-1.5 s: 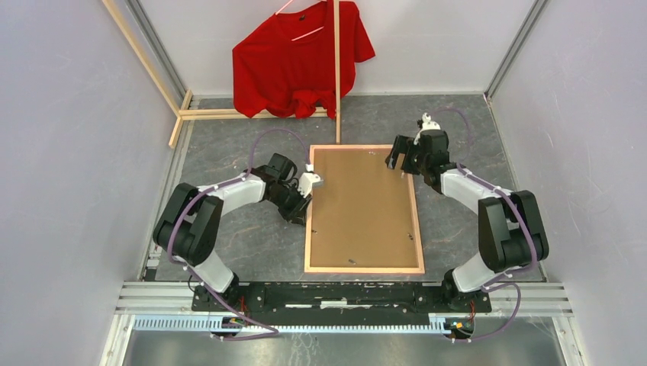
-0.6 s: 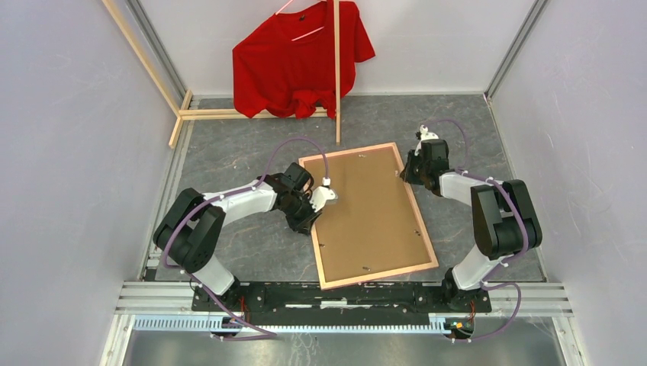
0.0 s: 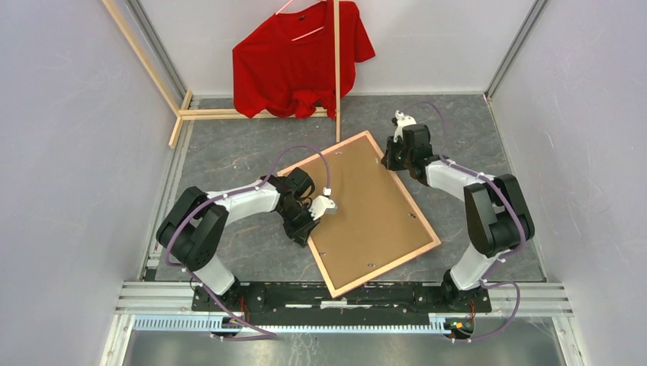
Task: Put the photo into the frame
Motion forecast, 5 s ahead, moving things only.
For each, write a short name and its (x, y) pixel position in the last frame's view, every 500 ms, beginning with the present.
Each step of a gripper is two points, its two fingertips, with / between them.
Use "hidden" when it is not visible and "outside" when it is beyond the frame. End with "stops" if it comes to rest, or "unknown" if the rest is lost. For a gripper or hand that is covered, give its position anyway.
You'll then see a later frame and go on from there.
pink wooden picture frame with photo: (355, 210) (348, 206) (341, 203) (335, 199) (335, 199) (342, 205) (345, 211) stops
robot's left gripper: (305, 244)/(305, 245) (305, 253)/(305, 255) (304, 248)/(308, 264) (275, 173)/(284, 187) (245, 169)/(257, 178) (257, 197)/(265, 210) (267, 221)/(272, 234) (273, 204)/(276, 205) stops
robot's right gripper: (382, 161)/(385, 161) (344, 148)/(347, 147) (323, 152)/(340, 147) (356, 152)/(380, 151) (394, 207)/(419, 212) (389, 195)/(412, 201) (391, 169)/(415, 174) (340, 169)/(357, 167) (290, 192)/(301, 190) (282, 199)/(292, 197) (279, 200)/(289, 199)

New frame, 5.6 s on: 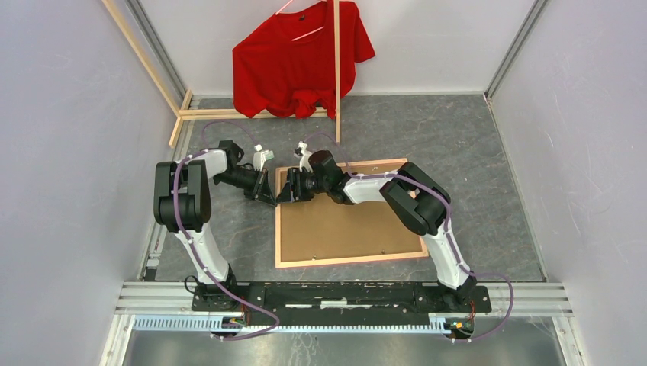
pink wooden picture frame with photo: (347, 212) (347, 212) (347, 212) (349, 212) (356, 205) (361, 198) (364, 200) (372, 203) (379, 207) stops
robot's left gripper: (276, 204)/(276, 204) (276, 204)/(276, 204) (267, 209)/(268, 210) (274, 216)/(275, 218) (288, 226)/(289, 228) (298, 235)/(301, 248) (279, 166)/(285, 170) (289, 186)/(293, 191) (291, 208)/(296, 214) (302, 203)/(307, 208) (304, 207)/(307, 210)
robot's right gripper: (277, 201)/(285, 200) (276, 200)/(284, 199) (348, 157)/(369, 159) (396, 186)/(418, 190) (393, 163)/(412, 167) (390, 148)/(413, 153) (389, 178)/(412, 184) (378, 187)/(400, 192) (340, 191)/(358, 193) (318, 197)/(334, 199) (316, 196)/(331, 199)

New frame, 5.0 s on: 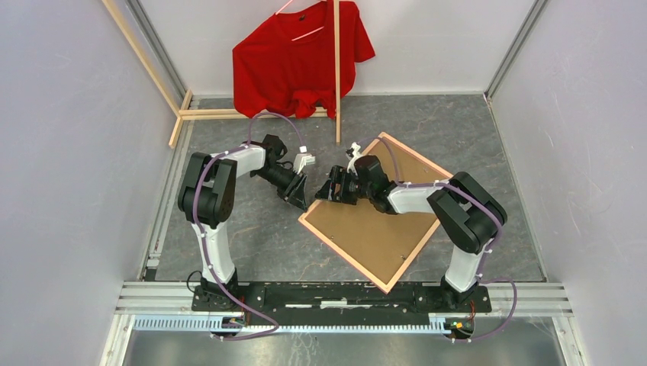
robot's left gripper: (304, 207)/(307, 210) (304, 207)/(307, 210) (304, 208)/(307, 211) (303, 204)/(306, 207) (307, 202)/(310, 205) (308, 203)/(311, 206) (309, 204)/(311, 206) (308, 204)/(311, 206) (332, 163)/(337, 167) (342, 168)/(344, 170) (343, 171)/(345, 172)
robot's right gripper: (316, 196)/(331, 199) (315, 195)/(329, 198) (314, 194)/(328, 197) (333, 173)/(348, 178) (358, 151)/(375, 157) (357, 150)/(373, 156) (356, 149)/(370, 155) (354, 148)/(368, 155) (352, 152)/(364, 158) (360, 151)/(373, 157) (355, 149)/(368, 154)

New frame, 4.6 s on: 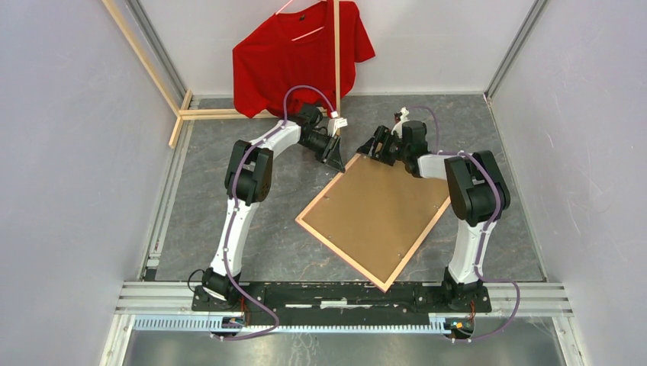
robot's left gripper: (343, 170)/(345, 171) (343, 171)/(345, 172) (343, 171)/(344, 172) (343, 171)/(344, 172) (336, 178)/(338, 180) (335, 182)/(337, 184) stops
robot's right gripper: (359, 151)/(372, 156) (354, 149)/(367, 155) (353, 148)/(365, 154) (353, 147)/(365, 153) (385, 135)/(405, 141) (394, 167)/(414, 174) (399, 166)/(419, 174) (399, 165)/(419, 173) (402, 164)/(420, 171) (402, 162)/(420, 169) (401, 159)/(418, 166)

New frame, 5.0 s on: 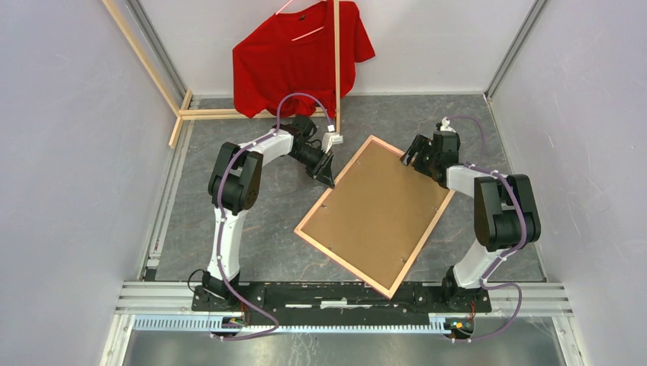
pink wooden picture frame with photo: (378, 214) (378, 214) (378, 214) (378, 214) (378, 214) (378, 214) (375, 212) (364, 200) (353, 189) (346, 188) (345, 188)
robot's left gripper: (332, 186)/(334, 187) (332, 186)/(334, 188) (332, 186)/(334, 188) (327, 185)/(331, 189) (297, 182)/(305, 193) (285, 203)/(294, 216) (277, 209)/(286, 225) (267, 183)/(273, 213) (276, 184)/(271, 208) (288, 182)/(283, 195) (286, 183)/(284, 188)
robot's right gripper: (401, 159)/(418, 166) (401, 162)/(418, 170) (401, 160)/(418, 168) (387, 163)/(407, 167) (330, 244)/(346, 226) (344, 276)/(353, 260) (340, 262)/(342, 259) (319, 237)/(321, 234) (318, 222)/(321, 219) (310, 217)/(312, 214) (310, 219)/(325, 196)

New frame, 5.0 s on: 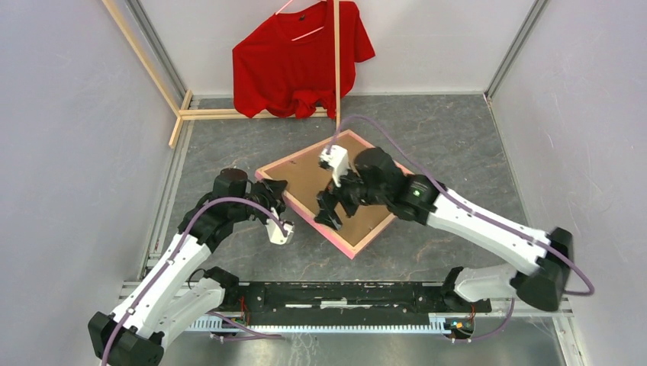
pink wooden picture frame with photo: (345, 188) (344, 187) (344, 188) (344, 188) (342, 182) (331, 170) (332, 153) (336, 135) (325, 138) (335, 167) (347, 187)
robot's left gripper: (285, 183)/(284, 188) (282, 181)/(281, 187) (279, 184)/(278, 190) (278, 181)/(277, 187) (278, 176)/(277, 182) (270, 129)/(280, 163) (242, 75)/(273, 104) (247, 104)/(272, 126) (254, 135)/(276, 155) (257, 152)/(277, 171) (260, 153)/(279, 172)
robot's right gripper: (314, 219)/(329, 194) (356, 232)/(368, 196) (362, 243)/(368, 206) (370, 250)/(374, 215) (363, 214)/(368, 199) (366, 188)/(370, 180) (358, 159)/(364, 153) (367, 126)/(374, 124) (359, 147)/(364, 147) (371, 184)/(375, 185) (386, 213)/(388, 216)

